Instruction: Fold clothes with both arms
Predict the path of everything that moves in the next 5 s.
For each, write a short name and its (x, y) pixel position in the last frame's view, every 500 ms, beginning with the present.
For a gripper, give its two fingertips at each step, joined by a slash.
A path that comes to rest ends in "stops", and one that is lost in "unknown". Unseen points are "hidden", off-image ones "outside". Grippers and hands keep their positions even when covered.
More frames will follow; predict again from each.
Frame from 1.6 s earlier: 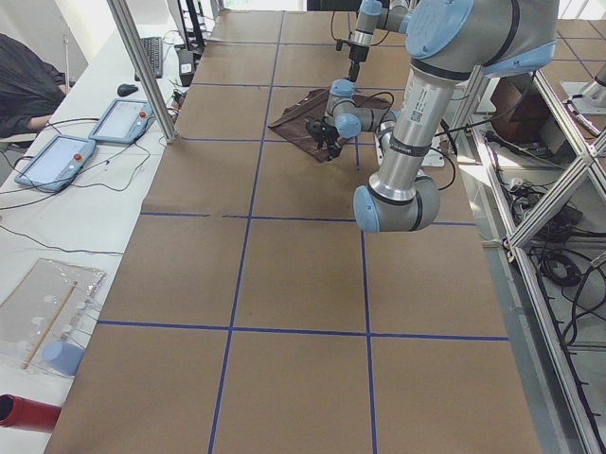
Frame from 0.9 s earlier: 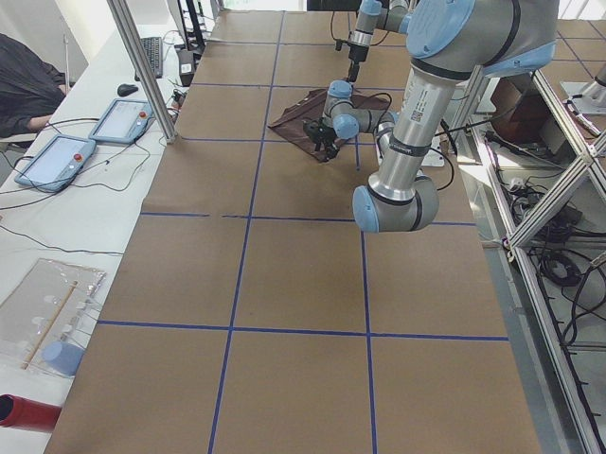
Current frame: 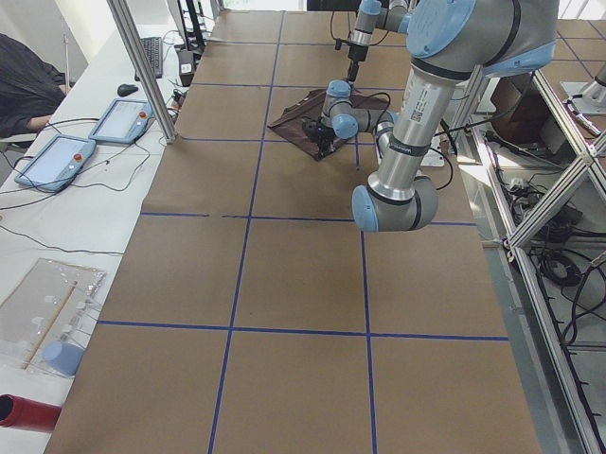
dark brown cloth: (323, 121) (309, 130) (296, 139) (287, 143) (280, 143) stops
robot's left gripper: (320, 157)/(320, 157) (301, 158)/(301, 158) (253, 167)/(253, 166) (225, 160)/(225, 160) (217, 163)/(216, 157) (220, 159)/(219, 141) (234, 150)/(232, 131) (240, 148)/(239, 130) stops
robot's right gripper: (348, 91)/(348, 86) (348, 90)/(347, 86) (346, 90)/(346, 85) (345, 89)/(345, 85) (343, 89)/(343, 85) (331, 101)/(332, 94) (319, 119)/(319, 107) (323, 128)/(322, 114) (328, 128)/(327, 114) (329, 126)/(328, 111) (327, 119)/(327, 103)

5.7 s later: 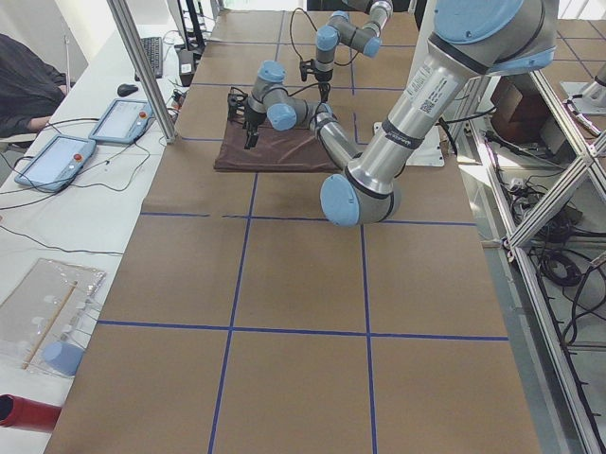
robot's left gripper: (246, 148)/(245, 130) (246, 150)/(245, 131) (247, 153)/(245, 135) (247, 154)/(245, 135) (247, 154)/(245, 136) (246, 154)/(245, 136) (247, 155)/(245, 136) (247, 155)/(246, 136) (247, 155)/(246, 136) (249, 157)/(248, 138) (295, 160)/(288, 142)
robot's right gripper: (324, 103)/(322, 89) (319, 119)/(316, 105) (323, 125)/(319, 112) (323, 128)/(320, 121) (322, 127)/(321, 123) (322, 126)/(321, 124) (320, 123)/(320, 123) (321, 111)/(321, 111) (322, 107)/(320, 100) (307, 104)/(305, 92) (305, 97)/(304, 87)

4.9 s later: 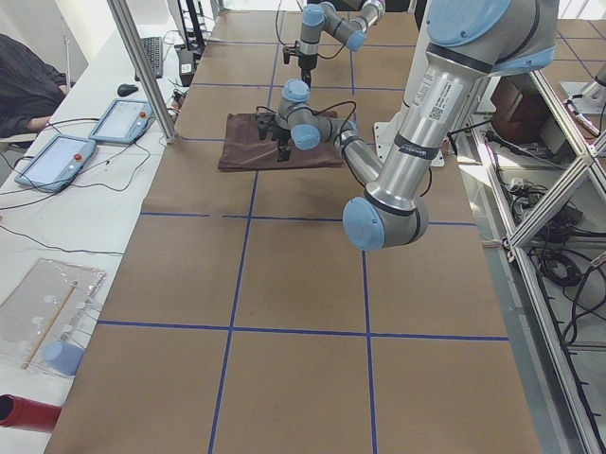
robot's left gripper: (280, 161)/(274, 142) (332, 163)/(322, 146) (341, 167)/(330, 152) (341, 167)/(331, 153) (341, 168)/(332, 154) (337, 162)/(335, 159) (338, 158)/(338, 158) stops
robot's right gripper: (305, 98)/(304, 88) (306, 96)/(305, 86) (306, 96)/(306, 86) (306, 96)/(306, 86) (306, 96)/(306, 86) (306, 95)/(306, 86) (307, 96)/(308, 86) (322, 108)/(329, 99) (332, 118)/(342, 109) (330, 123)/(341, 113) (330, 125)/(341, 115)

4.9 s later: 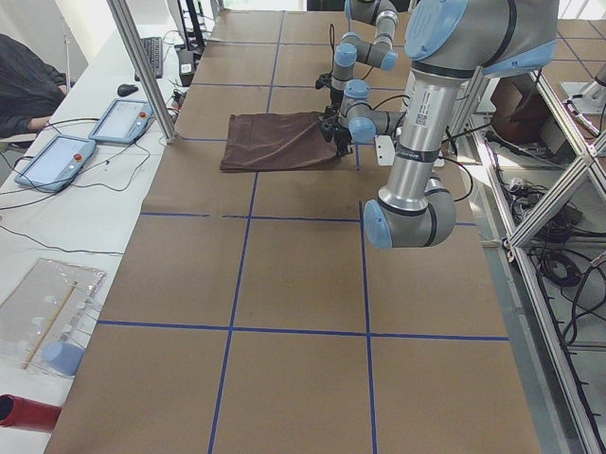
robot's right gripper: (330, 125)/(341, 115) (329, 127)/(340, 116) (330, 127)/(341, 117) (331, 128)/(342, 117) (332, 129)/(342, 118) (332, 128)/(340, 120) (331, 127)/(337, 122) (331, 125)/(331, 125) (329, 126)/(331, 124) (322, 126)/(333, 117) (322, 128)/(333, 117)

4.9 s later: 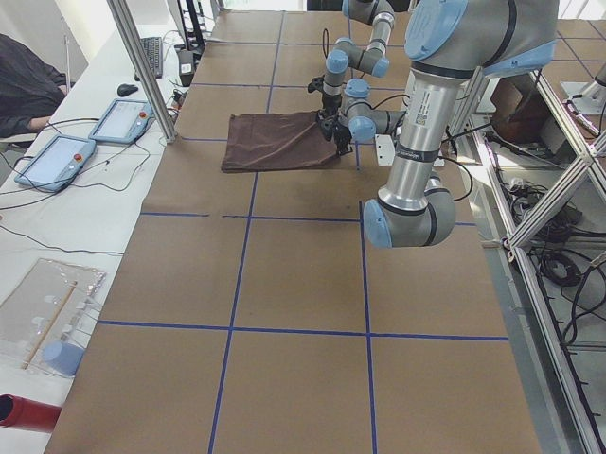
dark brown cloth: (282, 142) (282, 142) (282, 142) (282, 142) (283, 141) (284, 141) (288, 140) (291, 139) (298, 139) (306, 139) (296, 141)
robot's left gripper: (338, 156)/(338, 155) (338, 155)/(338, 155) (338, 155)/(338, 155) (338, 155)/(338, 155) (338, 155)/(337, 155) (338, 155)/(337, 155) (338, 155)/(338, 155) (339, 148)/(339, 148) (360, 139)/(360, 138) (356, 126)/(356, 125) (311, 129)/(311, 129)
robot's right gripper: (322, 127)/(333, 117) (322, 127)/(334, 117) (323, 126)/(334, 116) (324, 126)/(334, 118) (326, 126)/(333, 120) (327, 125)/(332, 121) (329, 123)/(329, 123) (332, 119)/(333, 119) (347, 111)/(348, 110) (338, 108)/(338, 108) (300, 109)/(300, 109)

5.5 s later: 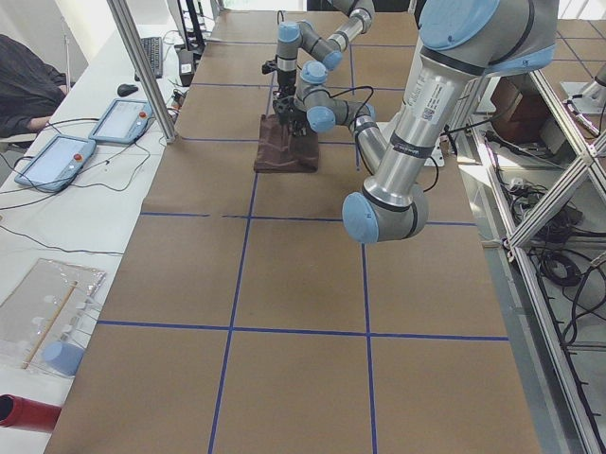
robot's left gripper: (293, 136)/(293, 135) (250, 155)/(248, 149) (233, 166)/(229, 146) (237, 169)/(235, 148) (238, 172)/(236, 151) (238, 171)/(236, 150) (239, 169)/(237, 148) (226, 186)/(229, 163) (195, 259)/(216, 236) (209, 309)/(230, 282) (235, 324)/(250, 293)
robot's right gripper: (285, 113)/(286, 112) (264, 114)/(268, 112) (247, 104)/(259, 95) (261, 112)/(271, 101) (272, 123)/(281, 109) (269, 121)/(277, 107) (253, 97)/(259, 82) (243, 60)/(247, 47) (264, 15)/(265, 5) (284, 5)/outside (291, 9)/(292, 2)

